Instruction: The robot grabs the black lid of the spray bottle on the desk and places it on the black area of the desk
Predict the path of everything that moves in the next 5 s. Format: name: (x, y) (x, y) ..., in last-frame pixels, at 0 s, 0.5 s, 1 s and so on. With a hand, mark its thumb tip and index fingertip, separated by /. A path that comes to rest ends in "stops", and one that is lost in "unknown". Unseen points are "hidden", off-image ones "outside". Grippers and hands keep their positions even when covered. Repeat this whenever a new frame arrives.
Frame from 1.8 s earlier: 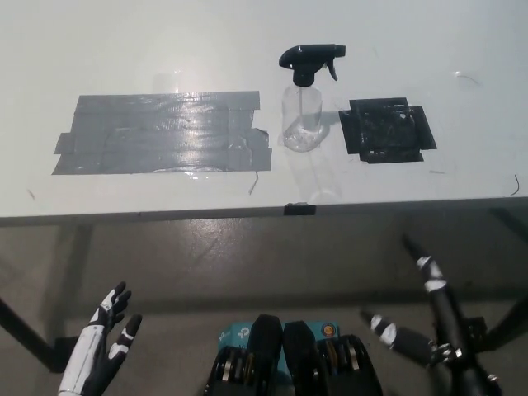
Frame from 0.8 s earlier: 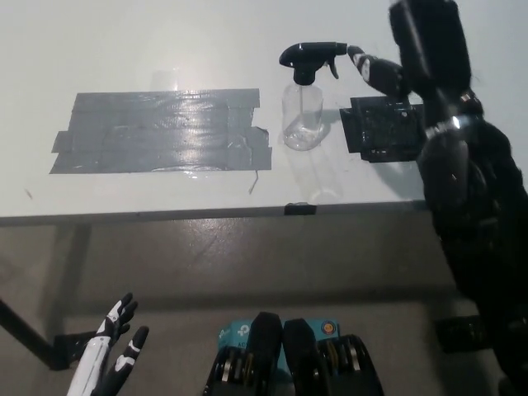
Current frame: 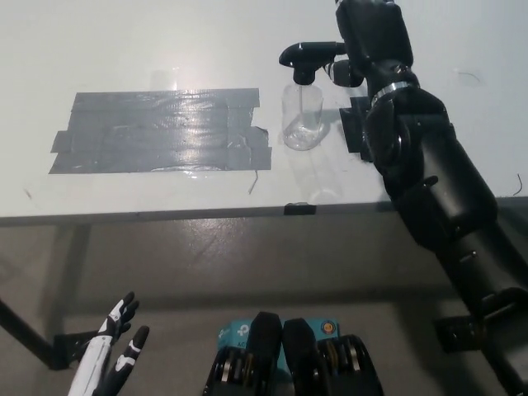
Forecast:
black spray bottle lid with tube: (309, 62) (305, 58) (305, 58) (305, 58) (305, 57) (304, 57) (294, 61) stops
left robot hand: (145, 328)/(132, 294) (146, 325)/(133, 290) (146, 319)/(134, 284) (147, 312)/(135, 277) (149, 306)/(137, 270) (150, 302)/(139, 266) (154, 297)/(143, 260) (162, 296)/(150, 258) (166, 295)/(151, 257) (167, 290)/(153, 252) (167, 287)/(155, 248)
right robot hand: (324, 66)/(337, 0) (321, 67)/(328, 0) (324, 75)/(325, 0) (324, 78)/(321, 0) (318, 68)/(317, 0) (324, 58)/(320, 0) (317, 15)/(309, 0) (316, 1)/(324, 0) (294, 26)/(303, 0) (276, 71)/(279, 4) (285, 93)/(282, 6)

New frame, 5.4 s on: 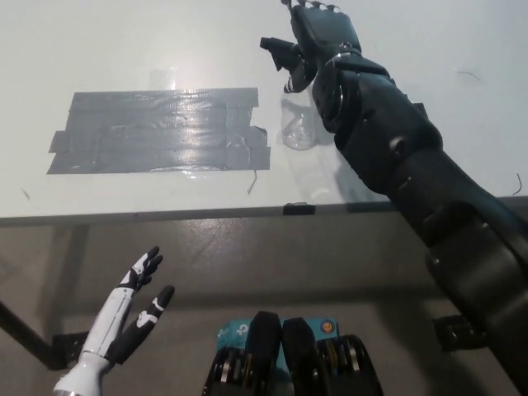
black spray bottle lid with tube: (294, 60) (294, 60) (294, 60) (294, 43) hidden hidden hidden (392, 29) (359, 103) (352, 170) (352, 181)
left robot hand: (171, 288)/(157, 248) (175, 290)/(158, 248) (179, 288)/(163, 246) (182, 284)/(164, 241) (185, 282)/(167, 238) (188, 281)/(170, 237) (189, 283)/(172, 239) (188, 286)/(171, 242) (188, 288)/(170, 243) (190, 287)/(171, 241) (188, 278)/(171, 235)
right robot hand: (286, 90)/(284, 1) (278, 92)/(291, 16) (280, 86)/(296, 28) (284, 54)/(291, 29) (282, 22)/(291, 11) (280, 0)/(290, 0) outside (377, 40)/(389, 14) (384, 93)/(391, 37) (389, 109)/(391, 54) (381, 140)/(387, 74)

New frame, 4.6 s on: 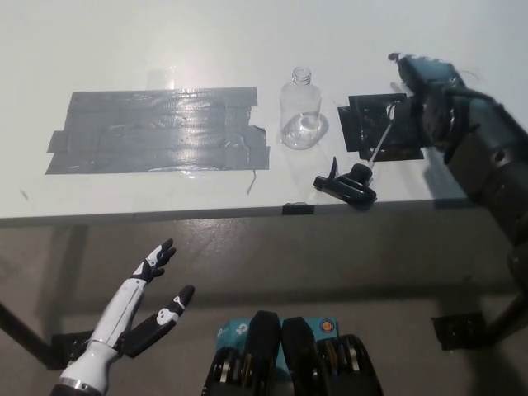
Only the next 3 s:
left robot hand: (191, 287)/(171, 241) (187, 276)/(171, 233) (184, 266)/(172, 227) (182, 267)/(170, 230) (178, 284)/(164, 244) (172, 309)/(158, 270) (176, 309)/(158, 268)
right robot hand: (389, 110)/(391, 57) (379, 147)/(386, 78) (377, 197)/(392, 114) (394, 280)/(421, 196) (368, 314)/(396, 245) (361, 347)/(384, 275) (361, 345)/(384, 271)

